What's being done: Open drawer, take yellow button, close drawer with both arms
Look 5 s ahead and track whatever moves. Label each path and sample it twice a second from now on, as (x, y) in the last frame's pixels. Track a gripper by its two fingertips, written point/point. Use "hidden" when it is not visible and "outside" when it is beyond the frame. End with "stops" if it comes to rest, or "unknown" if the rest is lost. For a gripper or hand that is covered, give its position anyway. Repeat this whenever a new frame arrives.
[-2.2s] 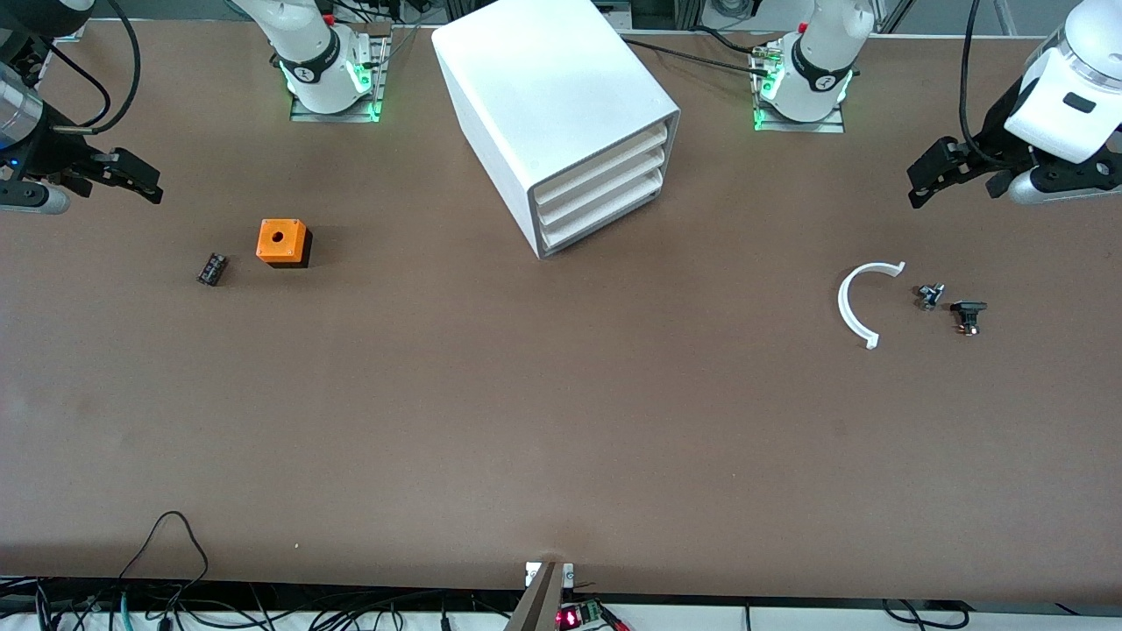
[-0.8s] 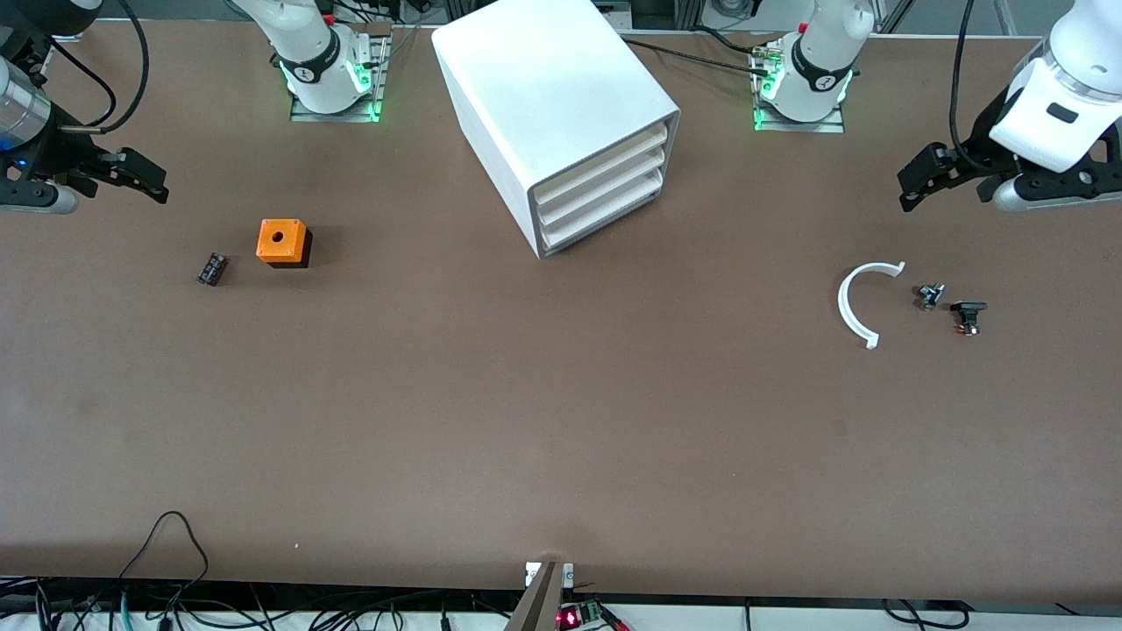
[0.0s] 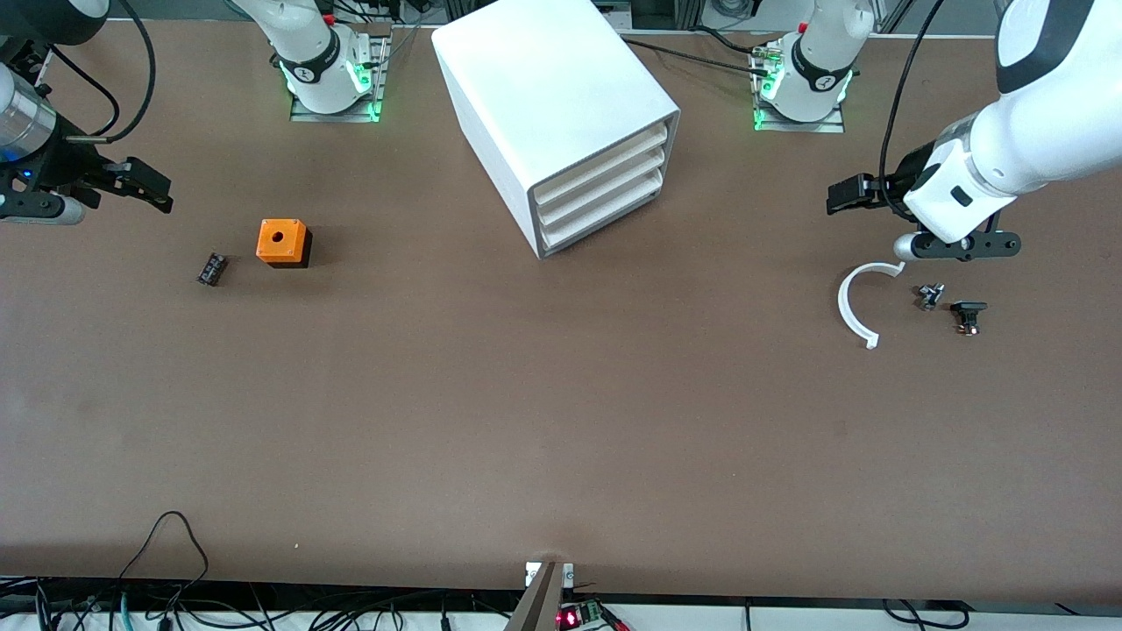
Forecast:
white drawer: (570, 117) (570, 117) (570, 117) (570, 117) (580, 133) (608, 171) (626, 197) (635, 209) stops
yellow button with black body: hidden hidden hidden hidden hidden (628, 196) (635, 207) (643, 219) stops
robot's left gripper: (830, 207)/(890, 207) (779, 195)/(828, 201) (694, 178)/(723, 192) (639, 158)/(663, 180) (621, 147)/(638, 161) (642, 183)/(648, 189) (695, 242)/(704, 248) (726, 269)/(757, 289) (824, 282)/(865, 306) (919, 212)/(985, 235) (936, 216)/(1009, 228)
robot's right gripper: (100, 203)/(166, 208) (105, 195)/(172, 202) (113, 200)/(179, 207) (119, 207)/(186, 211) (168, 262)/(235, 256) (262, 293)/(328, 280) (376, 306)/(438, 276) (488, 325)/(540, 281) (533, 276)/(564, 224) (595, 263)/(607, 212) (600, 261)/(606, 209)

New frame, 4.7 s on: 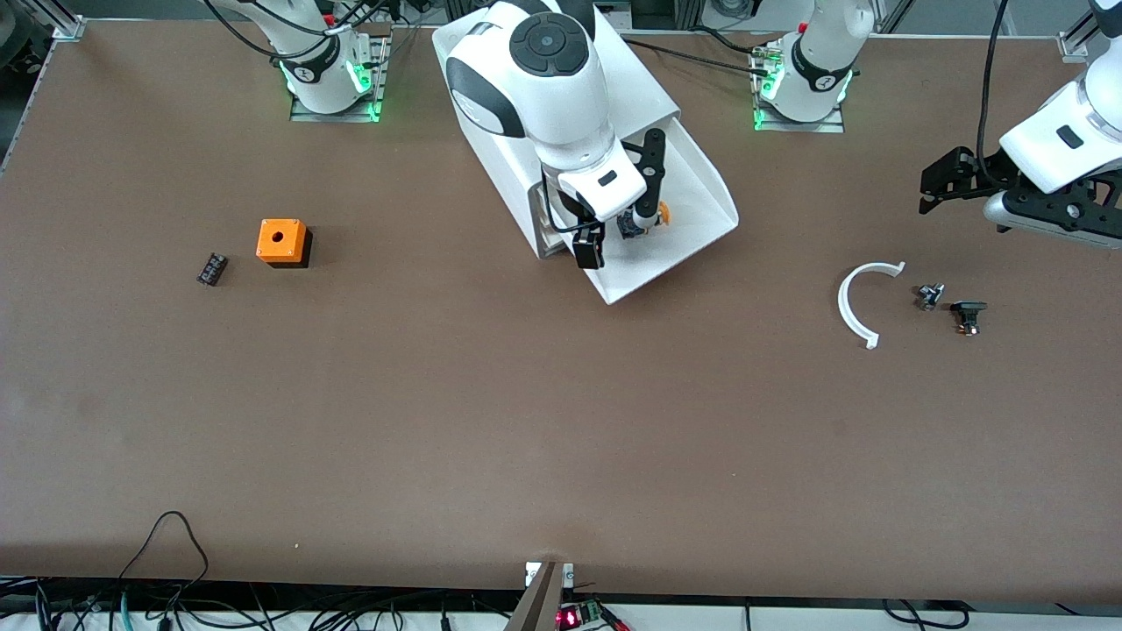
white drawer: (635, 209) (635, 209) (635, 209) (635, 209) (635, 209) (635, 209) (635, 209) (635, 209) (635, 209) (635, 209) (617, 189)
yellow button with black body: (643, 219) (643, 219) (643, 219) (643, 219) (643, 219) (633, 223) (594, 238) (556, 252) (440, 323) (310, 366) (246, 355)
robot's left gripper: (924, 209)/(995, 226) (938, 222)/(1012, 233) (938, 223)/(1012, 234) (939, 224)/(1014, 234) (940, 226)/(1014, 235) (940, 226)/(1014, 235) (940, 226)/(1014, 235) (915, 237)/(987, 248) (749, 299)/(804, 291) (705, 309)/(751, 296) (656, 265)/(702, 255)
robot's right gripper: (596, 266)/(605, 215) (608, 255)/(612, 204) (614, 258)/(616, 210) (620, 254)/(620, 206) (625, 244)/(624, 211) (626, 238)/(625, 217) (632, 234)/(631, 213) (577, 242)/(584, 220) (404, 323)/(429, 305) (275, 353)/(302, 345) (224, 335)/(249, 333)

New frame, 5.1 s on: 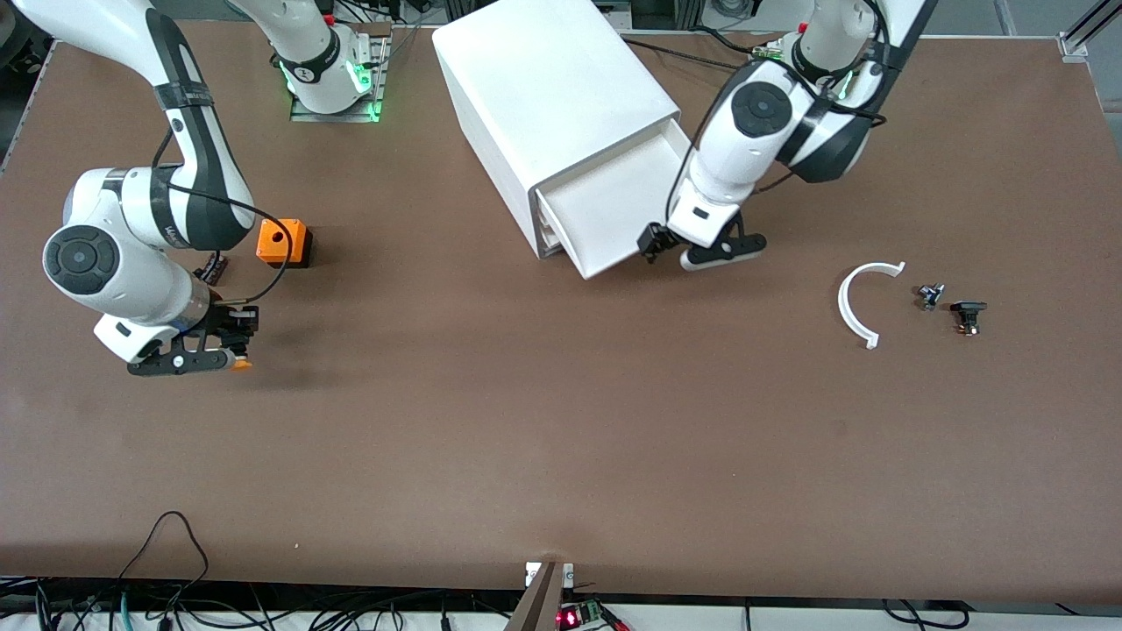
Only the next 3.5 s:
white drawer: (614, 186) (581, 138) (570, 117) stops
yellow button with black body: (238, 352) (246, 336) (243, 324) (247, 324) stops
robot's left gripper: (649, 257)/(694, 247) (611, 216)/(656, 205) (603, 197)/(649, 188) (639, 236)/(683, 220) (732, 282)/(780, 267) (857, 235)/(921, 230) (898, 206)/(967, 205) (908, 207)/(978, 213)
robot's right gripper: (221, 332)/(246, 331) (238, 317)/(260, 317) (229, 305)/(250, 306) (230, 304)/(253, 305) (203, 307)/(252, 309) (166, 306)/(221, 310) (179, 266)/(241, 279) (51, 249)/(121, 266)

